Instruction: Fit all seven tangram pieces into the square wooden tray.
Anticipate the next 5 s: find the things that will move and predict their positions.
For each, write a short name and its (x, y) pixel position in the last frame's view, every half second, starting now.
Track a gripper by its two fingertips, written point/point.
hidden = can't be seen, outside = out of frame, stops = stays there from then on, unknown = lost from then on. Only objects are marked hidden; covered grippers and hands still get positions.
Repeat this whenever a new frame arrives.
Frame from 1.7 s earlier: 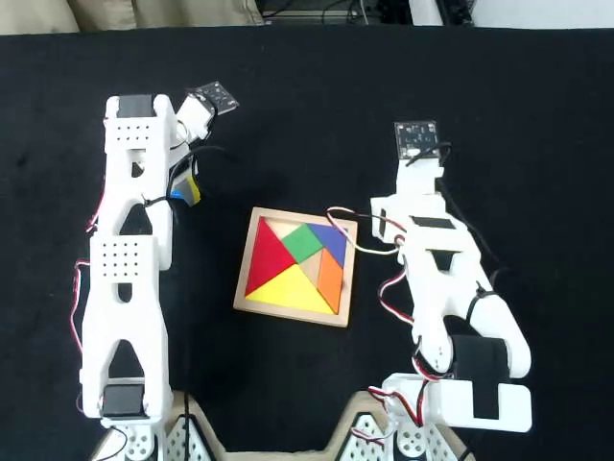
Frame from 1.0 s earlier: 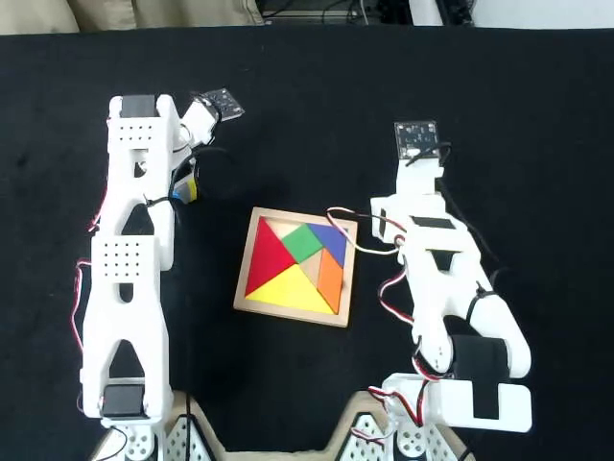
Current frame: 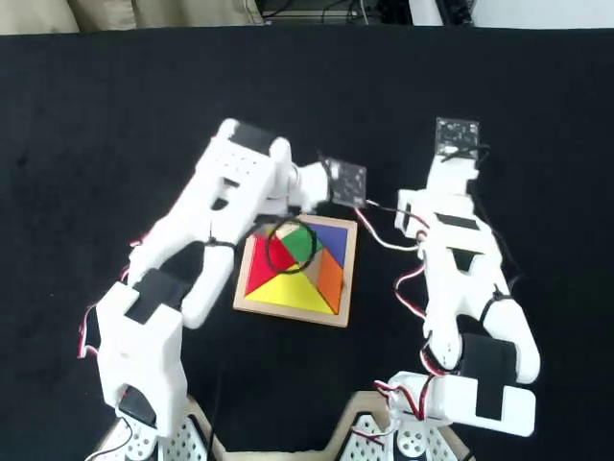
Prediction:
small blue triangle: hidden hidden hidden hidden hidden hidden (277, 228) (270, 233) (262, 237) stops
square wooden tangram tray: (296, 266) (296, 266) (296, 266) (296, 266) (296, 266) (296, 266) (295, 267) (290, 271) (286, 274) stops
left gripper: (263, 223)/(268, 235) (268, 229)/(275, 242) (272, 231)/(280, 244) (263, 228)/(272, 240) (218, 236)/(227, 243) (173, 243)/(182, 246) (132, 231)/(141, 230) (96, 187)/(106, 185) (61, 144)/(70, 140) (25, 202)/(38, 199) (59, 229)/(69, 227)
right gripper: (421, 229)/(432, 230) (422, 229)/(433, 230) (423, 229)/(434, 230) (419, 229)/(429, 230) (397, 231)/(408, 230) (376, 232)/(386, 231) (368, 220)/(379, 218) (382, 187)/(392, 185) (396, 154)/(406, 153) (439, 250)/(449, 247) (446, 294)/(458, 292)

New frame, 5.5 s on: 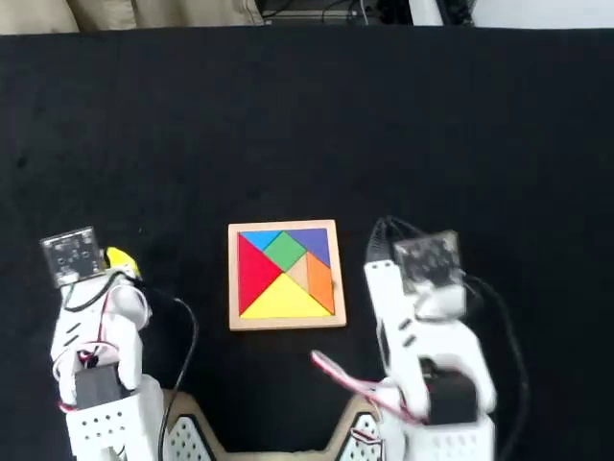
left gripper: (100, 251)/(108, 248) (109, 265)/(117, 263) (117, 279)/(125, 278) (121, 285)/(129, 284) stops
right gripper: (381, 219)/(390, 216) (392, 244)/(400, 243) (402, 269)/(411, 269) (407, 279)/(415, 279) stops

